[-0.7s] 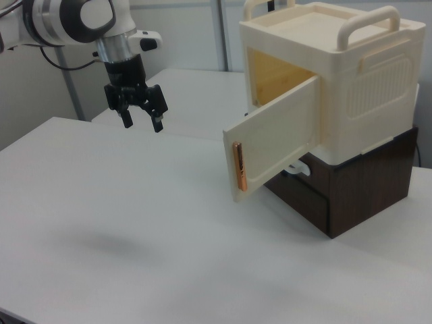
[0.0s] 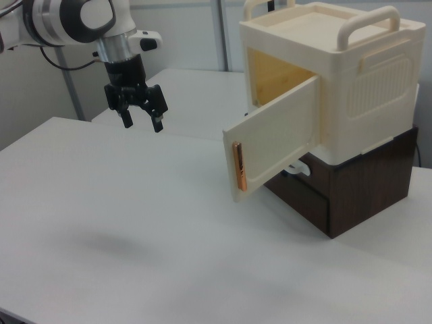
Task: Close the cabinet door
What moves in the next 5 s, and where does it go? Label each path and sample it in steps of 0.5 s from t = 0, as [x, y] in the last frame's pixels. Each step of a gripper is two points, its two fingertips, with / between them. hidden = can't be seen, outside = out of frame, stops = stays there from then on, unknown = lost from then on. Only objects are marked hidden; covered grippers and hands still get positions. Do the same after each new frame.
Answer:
cream cabinet door with copper handle: [273, 136] [273, 136] [273, 136] [273, 136] [273, 136] [273, 136] [273, 136] [270, 134] [266, 129] [276, 108] [283, 92]
gripper: [160, 130]/[133, 127] [155, 134]/[141, 132] [161, 126]/[161, 126] [184, 94]/[183, 94] [223, 92]/[223, 92] [261, 119]/[260, 119] [271, 141]/[271, 141] [267, 137]/[266, 136] [280, 111]/[279, 111] [293, 100]/[293, 100] [284, 97]/[284, 97]

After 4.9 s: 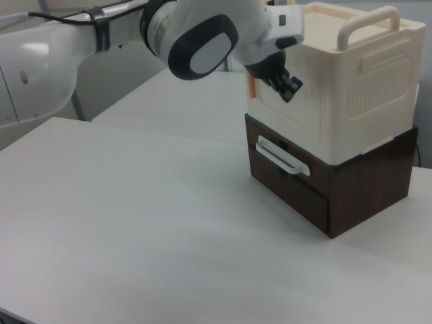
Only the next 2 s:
gripper: [290, 98]/[289, 98] [254, 106]/[254, 106] [193, 117]/[192, 117] [144, 124]/[143, 124] [152, 127]/[136, 126]

